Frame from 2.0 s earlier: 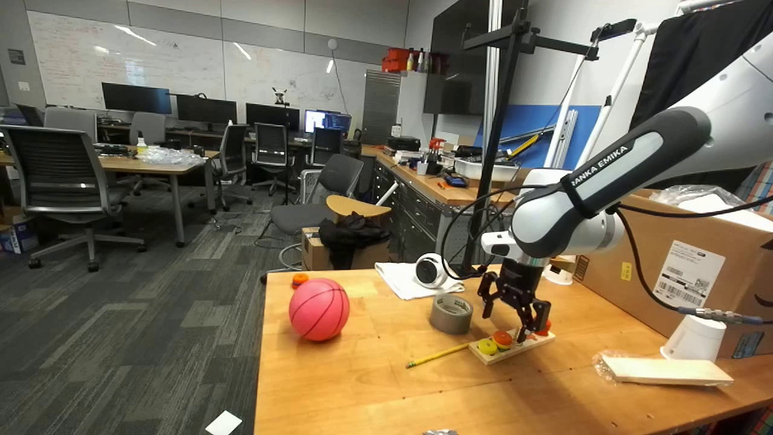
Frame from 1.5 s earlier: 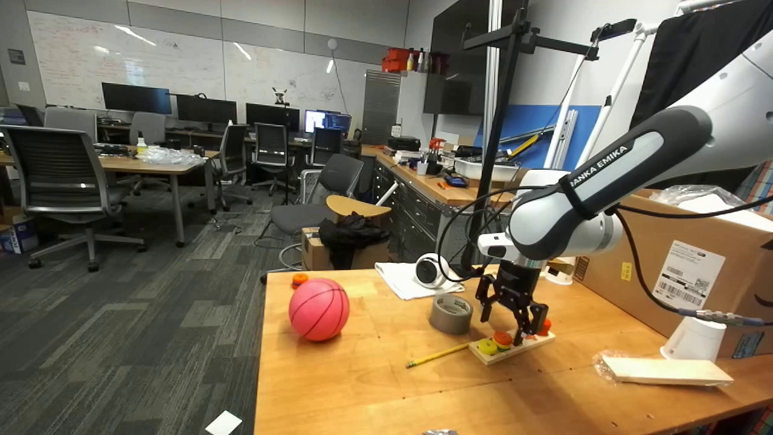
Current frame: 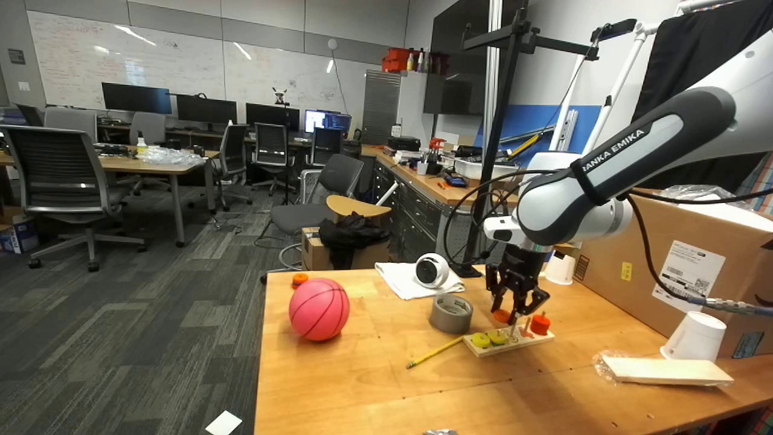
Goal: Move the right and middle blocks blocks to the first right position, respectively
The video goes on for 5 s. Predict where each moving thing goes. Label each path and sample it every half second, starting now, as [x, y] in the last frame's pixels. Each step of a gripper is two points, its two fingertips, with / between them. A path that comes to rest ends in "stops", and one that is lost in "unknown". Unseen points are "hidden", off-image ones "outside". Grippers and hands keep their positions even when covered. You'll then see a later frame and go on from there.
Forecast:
orange ring block: [502, 317] [520, 306] [537, 298] [547, 305] [548, 313] stops
gripper: [496, 313]/[511, 324] [516, 297]/[530, 307] [531, 295]/[545, 305] [542, 302]/[557, 312] [543, 310]/[558, 320] stops

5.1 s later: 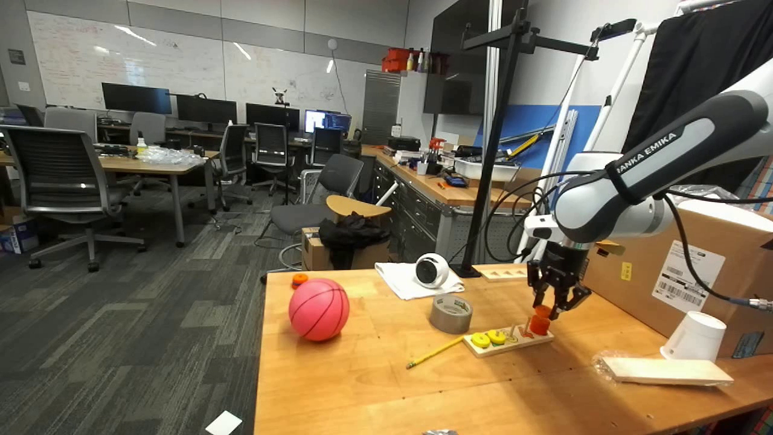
gripper: [538, 308]/[553, 318] [540, 308]/[555, 318] [540, 308]/[555, 318] [532, 306]/[547, 316] [535, 304]/[550, 313] [535, 303]/[550, 313] [538, 304]/[553, 313] [538, 305]/[553, 315] [540, 310]/[556, 320] [539, 311]/[560, 325] [525, 299]/[560, 321]

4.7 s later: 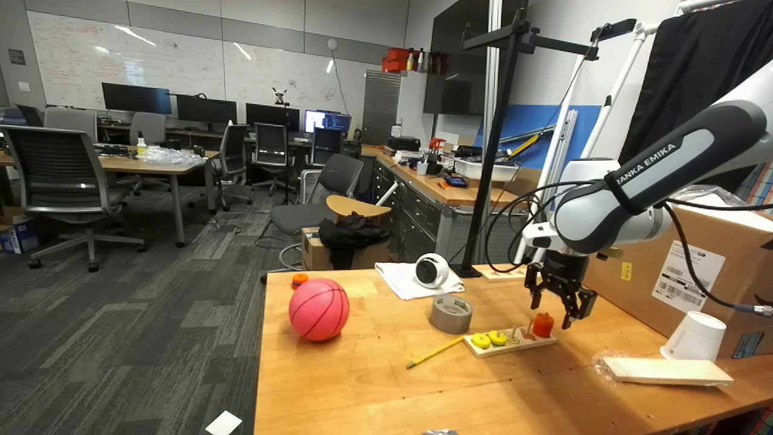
yellow ring block: [498, 338] [498, 338] [498, 338] [498, 338] [498, 338] [497, 338] [497, 337] [497, 332] [511, 308] [527, 300] [539, 305]
gripper: [536, 310]/[564, 327] [515, 297]/[549, 319] [494, 307]/[528, 332] [494, 318]/[529, 343] [490, 324]/[525, 348] [487, 329]/[511, 347] [489, 334]/[503, 345] [490, 330]/[504, 341] [503, 300]/[517, 310] [526, 295]/[539, 305] [538, 299]/[551, 310]

